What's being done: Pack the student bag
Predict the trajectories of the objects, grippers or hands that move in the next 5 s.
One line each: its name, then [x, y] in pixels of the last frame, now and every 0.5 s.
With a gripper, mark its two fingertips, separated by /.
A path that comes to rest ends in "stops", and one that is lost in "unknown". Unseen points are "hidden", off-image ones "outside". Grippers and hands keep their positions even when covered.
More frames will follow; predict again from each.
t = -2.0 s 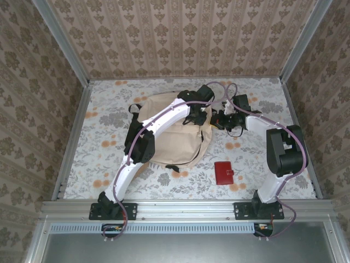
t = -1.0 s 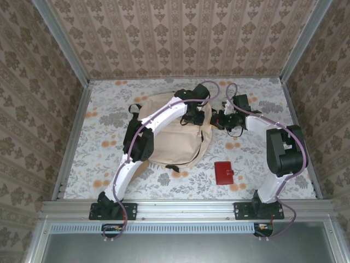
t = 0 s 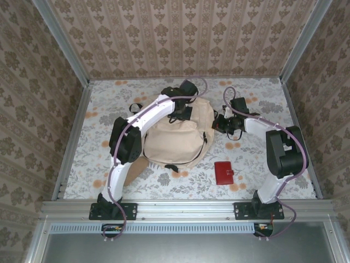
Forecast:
robot's left gripper: [181, 117]/[181, 117] [176, 117]/[176, 117] [185, 114]/[185, 114] [184, 113]/[184, 113] [175, 116]/[178, 116] [178, 117]/[185, 116] [182, 123]/[184, 122] [179, 118]/[179, 118] [163, 118]/[163, 118] [153, 116]/[153, 116] [152, 118]/[154, 118]
robot's right gripper: [213, 127]/[213, 127] [213, 127]/[214, 128] [208, 116]/[216, 122] [195, 120]/[200, 124] [192, 123]/[197, 127] [191, 127]/[193, 128] [191, 128]/[192, 129] [192, 127]/[192, 128] [194, 126]/[195, 126] [199, 125]/[200, 126] [203, 123]/[207, 124]

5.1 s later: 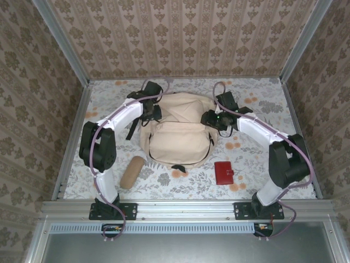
brown glasses case: [132, 173] [132, 173] [132, 173] [132, 173] [133, 171] [137, 157] [146, 137] [157, 130] [166, 124] [171, 123] [191, 120]
robot's left gripper: [148, 118]/[156, 117] [132, 128]/[150, 125] [120, 164]/[139, 159] [126, 170]/[145, 168] [130, 168]/[142, 167] [126, 152]/[138, 150] [148, 127]/[157, 121] [157, 122]/[164, 113] [159, 122]/[165, 113] [159, 122]/[165, 112] [154, 114]/[166, 108]
robot's right gripper: [203, 121]/[210, 124] [206, 127]/[222, 131] [198, 136]/[215, 139] [194, 138]/[211, 141] [194, 139]/[211, 141] [192, 137]/[208, 140] [170, 142]/[183, 140] [164, 139]/[174, 137] [166, 135]/[177, 133] [167, 131]/[172, 130] [199, 127]/[203, 128]

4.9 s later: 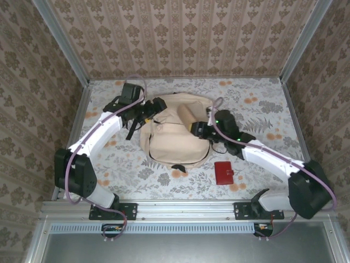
beige backpack: [179, 130] [179, 130] [179, 130] [179, 130] [178, 129] [177, 130] [175, 132] [173, 135] stops
brown glasses case: [188, 119] [205, 124] [203, 129] [197, 134] [191, 135] [188, 134] [183, 133] [178, 132] [174, 132] [173, 131] [171, 129]
robot's left gripper: [152, 117]/[165, 108] [167, 121]/[175, 117] [176, 116]/[178, 114] [176, 108]/[176, 108] [176, 108]/[176, 108] [172, 111]/[172, 111] [167, 116]/[167, 116] [164, 115]/[164, 115] stops
robot's right gripper: [190, 127]/[194, 128] [207, 132]/[211, 133] [207, 135]/[210, 137] [201, 142]/[204, 144] [194, 139]/[197, 142] [192, 136]/[194, 139] [183, 136]/[185, 138] [174, 129]/[179, 136] [183, 145]/[190, 148] [177, 139]/[180, 140] [177, 130]/[179, 130]

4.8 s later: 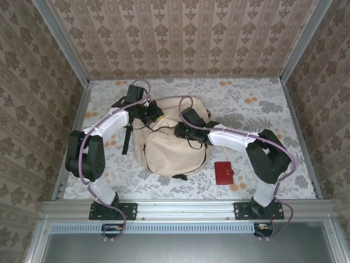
red wallet: [224, 173] [224, 173] [224, 173] [224, 173] [224, 173] [224, 173] [222, 173] [217, 172] [217, 172] [218, 171] [218, 161]
robot's left gripper: [163, 116]/[163, 116] [163, 116]/[163, 116] [163, 116]/[163, 116] [162, 115]/[162, 115] [163, 116]/[163, 116] [160, 119]/[163, 116] [161, 121]/[170, 116] [198, 150]/[205, 149] [207, 165]/[211, 165] [208, 168]/[210, 168] [206, 151]/[212, 151]
robot's right gripper: [177, 131]/[181, 131] [180, 131]/[180, 131] [178, 127]/[178, 127] [177, 123]/[179, 125] [206, 139]/[223, 143] [223, 169]/[241, 174] [217, 170]/[232, 175] [218, 168]/[230, 172] [220, 170]/[228, 174] [218, 170]/[224, 173] [224, 156]/[226, 157]

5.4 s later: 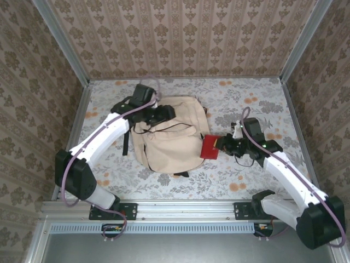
red wallet: [211, 147] [178, 139] [176, 129] [168, 125] [169, 125] [169, 125] [167, 122] stops
robot's left gripper: [165, 120]/[174, 116] [139, 139]/[149, 133] [144, 143]/[150, 139] [152, 149]/[156, 147] [153, 146]/[157, 144] [156, 145]/[158, 143] [157, 145]/[158, 145] [157, 146]/[159, 145] [139, 133]/[144, 128] stops
robot's right gripper: [214, 145]/[216, 146] [182, 137]/[184, 138] [182, 126]/[183, 128] [174, 122]/[176, 126] [178, 125]/[181, 132] [175, 130]/[176, 132] [171, 127]/[172, 127] [169, 124]/[170, 127] [187, 120]/[194, 127] [185, 124]/[193, 128] [187, 124]/[196, 128]

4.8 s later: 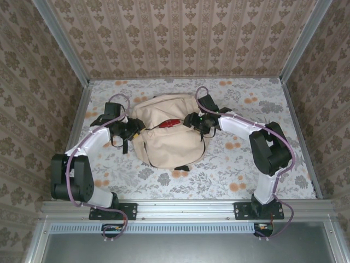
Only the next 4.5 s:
beige backpack: [170, 131] [170, 131] [176, 135] [184, 139] stops
red wallet: [168, 120] [168, 121] [175, 125] [184, 130] [184, 130] hidden hidden hidden hidden hidden
robot's left gripper: [139, 133]/[144, 128] [139, 133]/[144, 128] [139, 138]/[144, 133] [143, 140]/[149, 135] [126, 144]/[132, 135] [123, 147]/[130, 137] stops
robot's right gripper: [186, 124]/[195, 129] [190, 124]/[191, 125] [202, 128]/[202, 128] [207, 130]/[218, 133] [160, 136]/[170, 130] [153, 141]/[160, 132] [158, 142]/[164, 134] [162, 136]/[164, 133] [162, 138]/[165, 132] [166, 136]/[167, 135]

